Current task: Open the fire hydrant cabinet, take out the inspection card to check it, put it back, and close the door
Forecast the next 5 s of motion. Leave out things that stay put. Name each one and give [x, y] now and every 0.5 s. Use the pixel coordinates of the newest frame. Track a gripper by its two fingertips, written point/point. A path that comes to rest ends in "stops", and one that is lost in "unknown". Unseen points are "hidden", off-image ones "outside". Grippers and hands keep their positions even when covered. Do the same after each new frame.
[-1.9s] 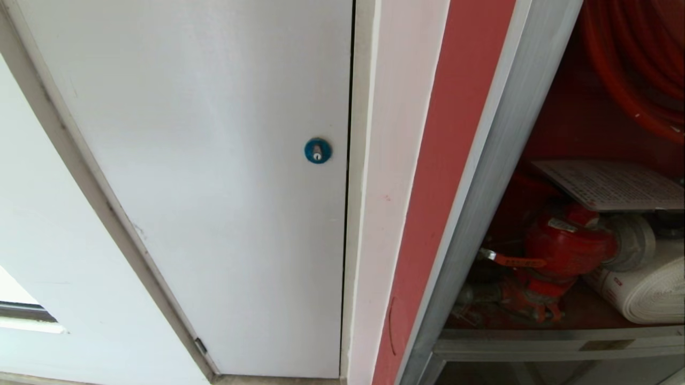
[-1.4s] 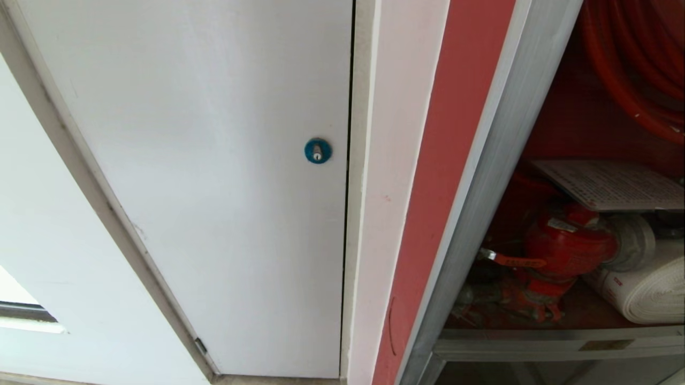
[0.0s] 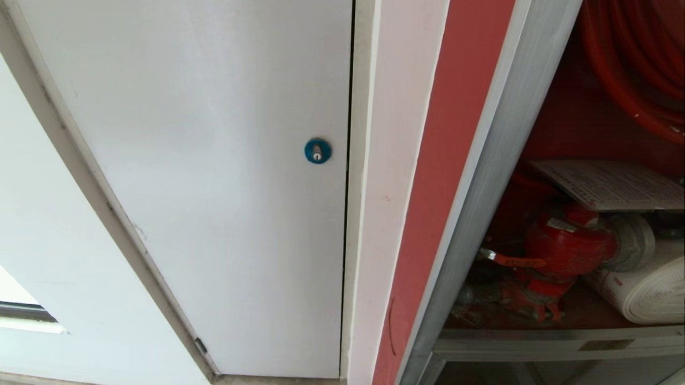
metal-framed frosted glass cabinet door: hidden hidden hidden [675, 246] [667, 221] [660, 195] [655, 180] stops

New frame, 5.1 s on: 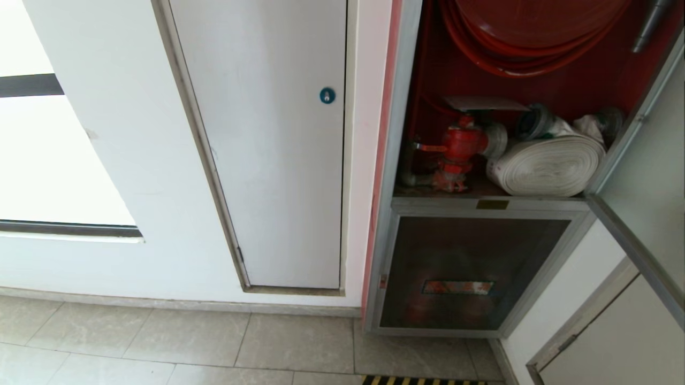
metal-framed frosted glass cabinet door: [655, 180] [655, 180] [655, 180] [655, 180] [655, 180] [655, 180] [655, 182] [654, 189] [653, 206] [649, 217] [638, 206]

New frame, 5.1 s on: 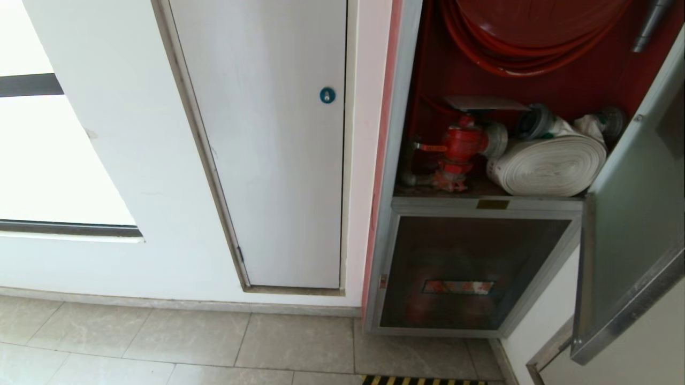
metal-framed frosted glass cabinet door: [635, 200] [619, 168] [591, 129] [558, 104] [544, 94] [539, 92] stops
robot's right gripper: outside outside [602, 128]/[604, 128] [535, 99]/[536, 99] [513, 105]/[513, 105] [507, 97]/[508, 97] [508, 96]/[509, 96] [539, 91]/[540, 91] [610, 90]/[611, 90] outside outside

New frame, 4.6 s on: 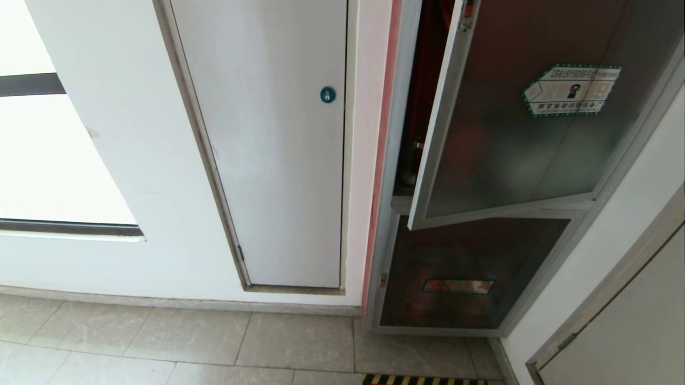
metal-framed frosted glass cabinet door: [538, 91] [538, 91] [538, 91] [538, 91] [538, 91] [538, 91] [538, 91] [538, 91] [563, 108] [590, 132] [615, 192]

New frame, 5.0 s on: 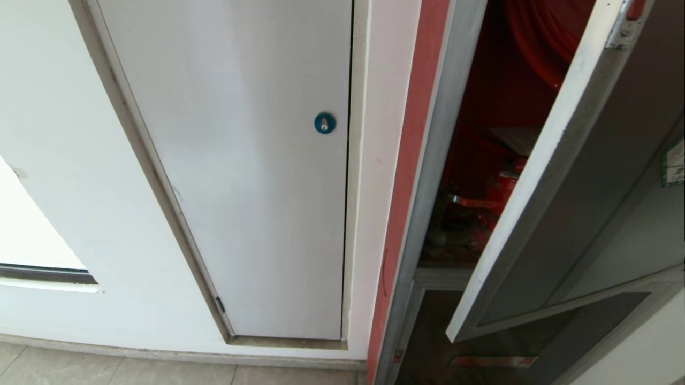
metal-framed frosted glass cabinet door: [615, 192] [630, 253] [645, 314] [655, 355] [655, 355] [655, 355] [650, 347] [639, 327] [627, 290] [615, 227] [609, 207]
robot's right gripper: outside outside outside outside outside outside outside outside [644, 289]/[643, 288] [589, 241]/[589, 240] [550, 228]/[550, 227]

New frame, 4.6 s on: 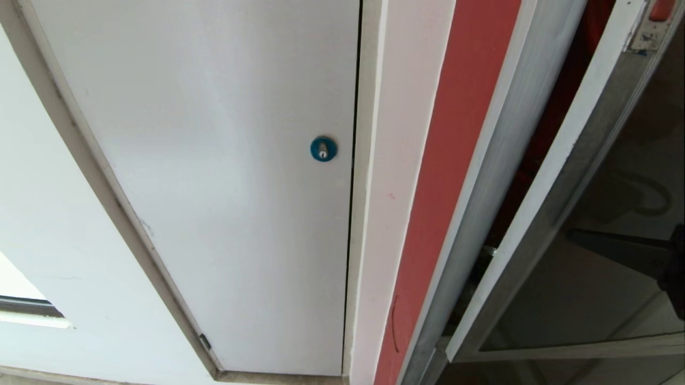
metal-framed frosted glass cabinet door: [612, 214] [608, 206] [603, 197] [599, 189] [594, 182] [589, 177] [599, 184] stops
robot's right gripper: [578, 234]/[579, 234] [546, 230]/[547, 230] [530, 238]/[530, 238] [522, 236]/[523, 236] [518, 227]/[518, 227] [516, 221]/[516, 221] [534, 227]/[534, 227] [574, 211]/[574, 211] [632, 138]/[632, 138] outside outside

